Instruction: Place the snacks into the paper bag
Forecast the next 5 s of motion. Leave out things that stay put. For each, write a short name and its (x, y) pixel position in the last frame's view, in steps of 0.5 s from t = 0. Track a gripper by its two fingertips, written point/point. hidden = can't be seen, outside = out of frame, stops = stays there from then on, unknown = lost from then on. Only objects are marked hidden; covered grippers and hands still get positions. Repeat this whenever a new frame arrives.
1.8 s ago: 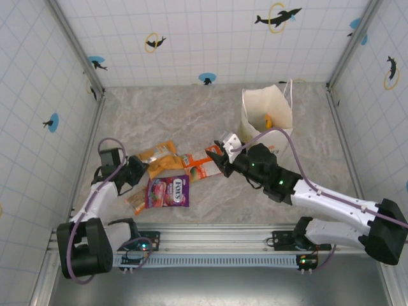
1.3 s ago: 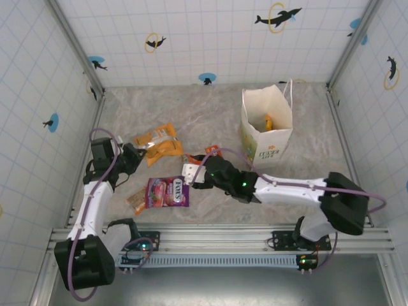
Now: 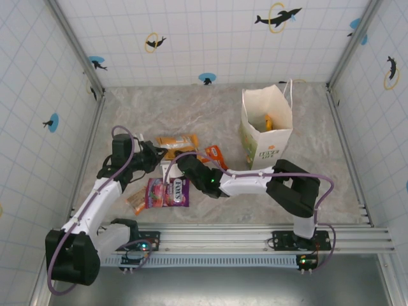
yellow-orange chip bag: (177, 148) (181, 143) (185, 138) (223, 105) (260, 79) (267, 94) (262, 112) (266, 117) (270, 117) stops
robot's left gripper: (166, 150)/(166, 150) (161, 154)/(167, 143) (144, 153)/(157, 138) (146, 157)/(160, 143) (159, 161)/(176, 150) (166, 157)/(182, 147) (166, 157)/(182, 147) (166, 157)/(183, 148) (159, 169)/(177, 160) (145, 190)/(158, 176) (147, 192)/(160, 179)
robot's right gripper: (177, 154)/(177, 152) (179, 154)/(179, 152) (191, 137)/(192, 135) (221, 107)/(222, 105) (270, 78)/(271, 77) (274, 95)/(275, 94) (270, 102)/(278, 100) (265, 107)/(274, 104) (223, 139)/(232, 131) (196, 181)/(206, 175) (186, 191)/(198, 191)

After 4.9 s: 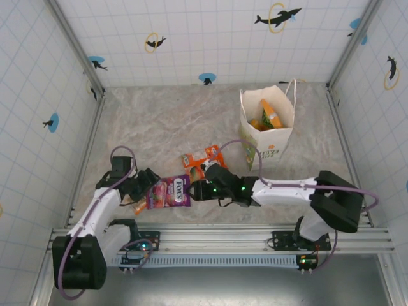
purple candy bag: (169, 192) (170, 192) (169, 190) (169, 189) (175, 184) (190, 160) (214, 107) (263, 82) (273, 91) (266, 105) (265, 114)
robot's left gripper: (147, 191)/(159, 178) (150, 192)/(161, 179) (151, 191)/(162, 180) (152, 190)/(162, 179) (149, 181)/(161, 169) (155, 168)/(168, 158) (176, 151)/(190, 146) (189, 144)/(204, 142) stops
robot's right gripper: (187, 190)/(199, 189) (181, 191)/(193, 192) (173, 187)/(182, 189) (172, 188)/(176, 189) (178, 185)/(180, 185) (193, 164)/(195, 164) (214, 110)/(216, 110) (271, 82)/(273, 82) (275, 97)/(277, 97) (264, 102)/(271, 102) (260, 104)/(271, 103)

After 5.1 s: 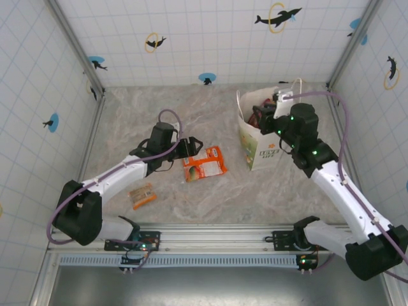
red-orange snack pouch: (203, 163) (203, 163) (203, 163) (203, 163) (203, 160) (203, 156) (194, 156) (194, 161) (199, 157) (205, 146) (211, 136)
robot's left gripper: (187, 148)/(202, 144) (172, 172)/(184, 164) (179, 172)/(186, 166) (183, 170)/(189, 165) (192, 167)/(195, 165) (190, 155)/(191, 154) (190, 155)/(191, 155) (181, 157)/(182, 158) (183, 161)/(183, 162) (182, 159)/(183, 162) (172, 140)/(186, 159)
robot's right gripper: (254, 107)/(264, 105) (220, 149)/(228, 142) (220, 152)/(229, 146) (221, 153)/(230, 147) (224, 153)/(232, 146) (231, 148)/(240, 142) (225, 150)/(232, 142) (210, 157)/(215, 146) (195, 167)/(196, 155) (194, 165)/(195, 162) (210, 151)/(211, 147)

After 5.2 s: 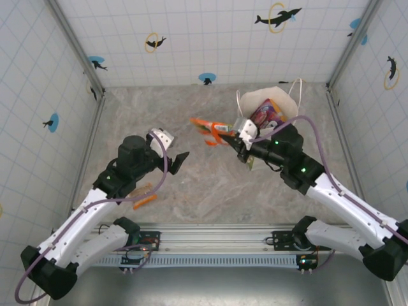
red-orange snack pouch: (213, 131) (231, 126) (248, 120) (266, 114) stops
small clear and orange snack packet: (142, 196) (142, 196) (142, 196) (142, 196) (142, 196) (142, 196) (142, 196) (145, 194) (174, 181) (181, 178) (182, 179)
robot's left gripper: (168, 136)/(187, 153) (168, 136)/(189, 144) (170, 139)/(190, 144) (167, 139)/(189, 143) (158, 142)/(178, 141) (140, 172)/(155, 160) (130, 201)/(145, 183) (133, 200)/(147, 184) (167, 184)/(181, 172) (169, 168)/(182, 165) (169, 172)/(181, 172)
robot's right gripper: (219, 135)/(221, 131) (262, 93)/(266, 91) (278, 94)/(282, 94) (272, 99)/(281, 97) (253, 105)/(262, 101) (207, 148)/(214, 140) (208, 159)/(214, 152) (209, 159)/(216, 152) (209, 158)/(216, 151) (205, 170)/(211, 164) (207, 176)/(213, 170)

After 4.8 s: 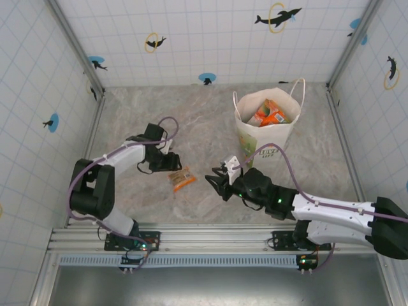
small clear and orange snack packet: (182, 178) (183, 181) (184, 176) (185, 170) (192, 156) (197, 151) (198, 152) (206, 144) (239, 117) (267, 95) (258, 107)
robot's left gripper: (167, 169)/(181, 168) (173, 177)/(183, 176) (174, 188)/(180, 187) (179, 183)/(179, 183) (184, 162)/(185, 162) (191, 159)/(191, 159) (191, 161)/(191, 161) (187, 155)/(194, 164) (179, 150)/(193, 158) (176, 149)/(192, 153) (181, 151)/(194, 151)
robot's right gripper: (206, 177)/(212, 170) (207, 177)/(214, 170) (206, 178)/(213, 171) (210, 176)/(217, 170) (215, 167)/(223, 161) (202, 161)/(209, 156) (196, 156)/(199, 155) (200, 152)/(201, 151) (236, 118)/(238, 117) (265, 103)/(268, 102) (255, 99)/(265, 98)

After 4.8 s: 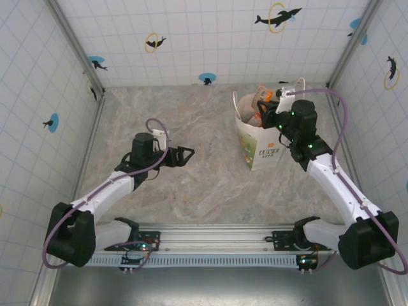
yellow-orange chip bag: hidden (277, 113) (277, 113) (277, 113) (277, 113) (277, 113) (277, 113) (277, 113) (268, 113) (233, 116) (219, 121)
red-orange snack pouch: (267, 115) (269, 115) (269, 115) (269, 115) (269, 115) (269, 115) (269, 115) (269, 115) (259, 115) (225, 118) (210, 123)
small clear and orange snack packet: (262, 99) (253, 120) (253, 120) (253, 120) (253, 120) (253, 120) (253, 120) (253, 120) (243, 120) (208, 122) (193, 126)
white paper bag: (266, 128) (266, 128) (266, 128) (266, 128) (266, 128) (266, 128) (266, 128) (266, 128) (255, 128) (218, 130) (201, 134)
robot's left gripper: (178, 150)/(193, 151) (189, 133)/(202, 134) (221, 109)/(231, 113) (237, 103)/(243, 106) (241, 100)/(245, 101) (242, 99)/(244, 100) (242, 99)/(243, 99) (242, 100)/(242, 100) (230, 97)/(231, 97) (195, 91)/(195, 91) (180, 100)/(183, 100)
robot's right gripper: (258, 102)/(264, 101) (277, 88)/(288, 88) (319, 75)/(325, 78) (301, 74)/(305, 77) (294, 78)/(299, 81) (306, 78)/(312, 82) (307, 78)/(313, 81) (295, 82)/(298, 84) (280, 82)/(280, 82) (242, 91)/(242, 91) (230, 98)/(231, 98)

